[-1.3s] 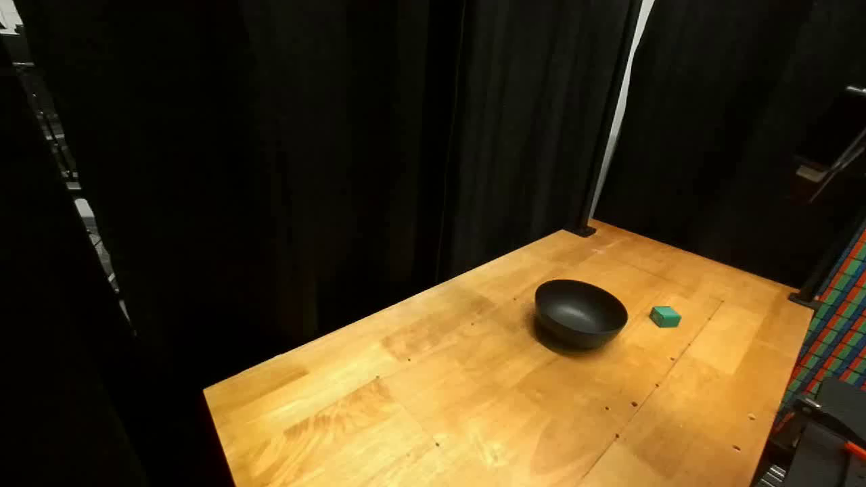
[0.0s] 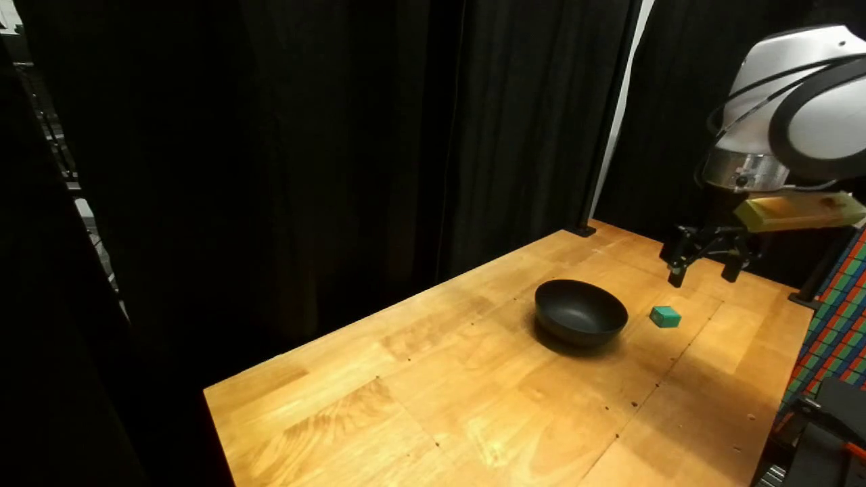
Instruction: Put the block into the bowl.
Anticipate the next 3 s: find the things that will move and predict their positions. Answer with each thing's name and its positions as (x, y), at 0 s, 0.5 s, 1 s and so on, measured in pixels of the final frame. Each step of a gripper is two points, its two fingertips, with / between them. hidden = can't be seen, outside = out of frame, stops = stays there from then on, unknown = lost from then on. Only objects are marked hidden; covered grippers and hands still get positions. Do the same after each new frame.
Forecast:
green block: (664, 317) (664, 317) (661, 315) (665, 311) (660, 309) (646, 294) (631, 273)
black robot gripper: (674, 285)/(728, 280) (647, 302)/(698, 303) (633, 311)/(678, 315) (631, 311)/(679, 317) (636, 314)/(668, 320) (630, 302)/(654, 307) (620, 285)/(639, 289)

